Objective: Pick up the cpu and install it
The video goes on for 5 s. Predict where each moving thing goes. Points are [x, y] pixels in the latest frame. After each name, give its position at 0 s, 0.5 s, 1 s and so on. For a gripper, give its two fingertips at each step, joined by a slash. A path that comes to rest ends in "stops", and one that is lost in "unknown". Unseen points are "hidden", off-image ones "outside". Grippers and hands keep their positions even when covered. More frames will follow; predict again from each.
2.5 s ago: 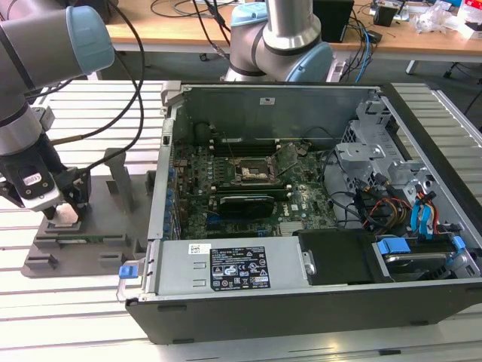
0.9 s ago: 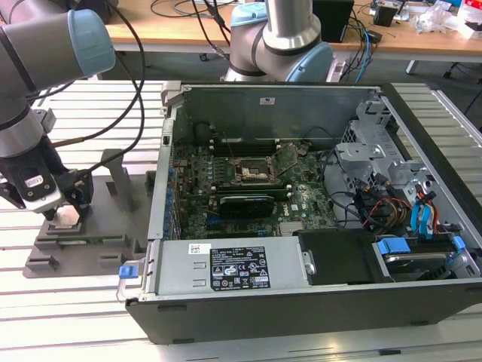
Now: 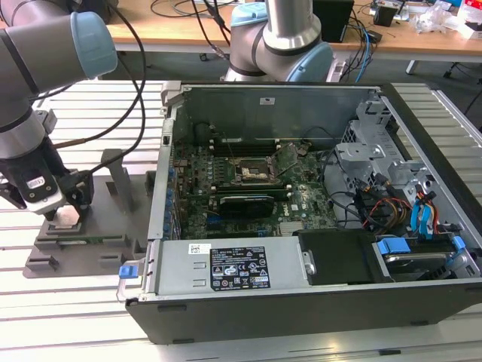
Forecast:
square silver CPU: [67, 216] [67, 216] [67, 216] [67, 216] [67, 216] [66, 214] [63, 211] [60, 206] [56, 201] [52, 196] [48, 190]
gripper: [86, 215]/[56, 217] [86, 215]/[56, 218] [86, 216]/[56, 218] [84, 216]/[58, 218] [84, 216]/[59, 218] [83, 214]/[57, 216] [82, 213]/[56, 215] [81, 210]/[54, 212] [78, 206]/[51, 208] [73, 198]/[45, 200] [69, 190]/[39, 192]

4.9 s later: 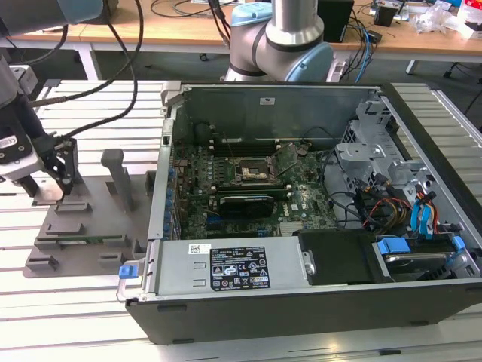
square silver CPU: [49, 192] [44, 185] [40, 179] [35, 173] [29, 166] [24, 159] [19, 151] [15, 142] [11, 133] [8, 125] [11, 124]
gripper: [69, 191]/[40, 193] [65, 185]/[36, 187] [62, 180]/[32, 182] [59, 174]/[28, 176] [54, 165]/[21, 167] [50, 159]/[17, 161] [46, 152]/[12, 154] [42, 145]/[7, 147] [36, 135]/[0, 137] [34, 127]/outside [34, 125]/outside

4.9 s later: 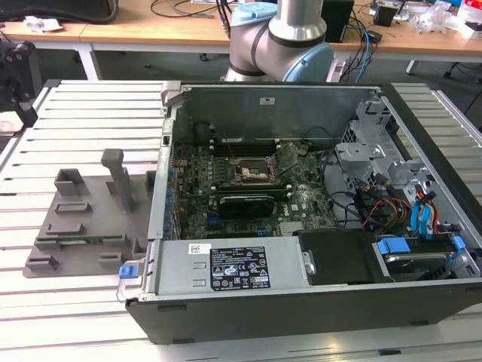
square silver CPU: [8, 124] [26, 123] [43, 123] [58, 123] [77, 123] [96, 122] [115, 122] [134, 121] [153, 121] [172, 121] [186, 122]
gripper: [34, 126]/outside [50, 125]/[14, 127] [66, 125]/[30, 126] [82, 124]/[47, 126] [102, 124]/[67, 126] [122, 124]/[88, 126] [135, 123]/[102, 125] [154, 122]/[121, 124] [182, 122]/[149, 124] [193, 122]/[161, 124] [204, 122]/[172, 124]

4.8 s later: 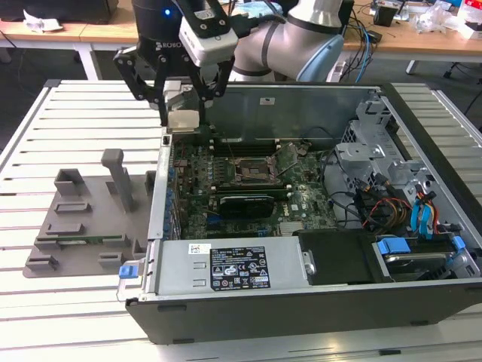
square silver CPU: [183, 121] [192, 123] [200, 125] [209, 128] [217, 130] [227, 131] [236, 132] [246, 133] [255, 135] [263, 136] [267, 138]
gripper: [200, 122]/[168, 124] [210, 122]/[179, 124] [221, 123]/[191, 125] [226, 126]/[196, 128] [232, 131]/[203, 132] [244, 130]/[216, 132] [253, 132]/[226, 133] [259, 133]/[232, 135] [266, 135]/[240, 136] [276, 137]/[249, 138] [281, 138]/[255, 140]

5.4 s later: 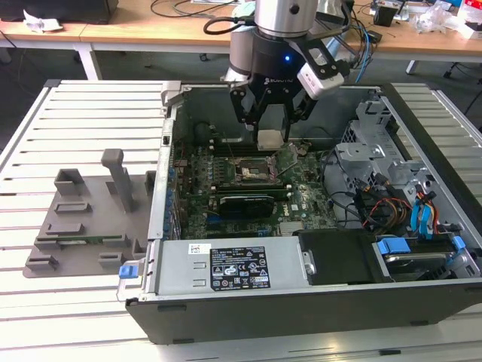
gripper: [282, 140]/[256, 141] [283, 141]/[257, 143] [283, 142]/[258, 144] [283, 142]/[258, 144] [283, 142]/[258, 144] [283, 143]/[257, 143] [282, 144]/[256, 142] [281, 145]/[255, 141] [280, 146]/[254, 140] stops

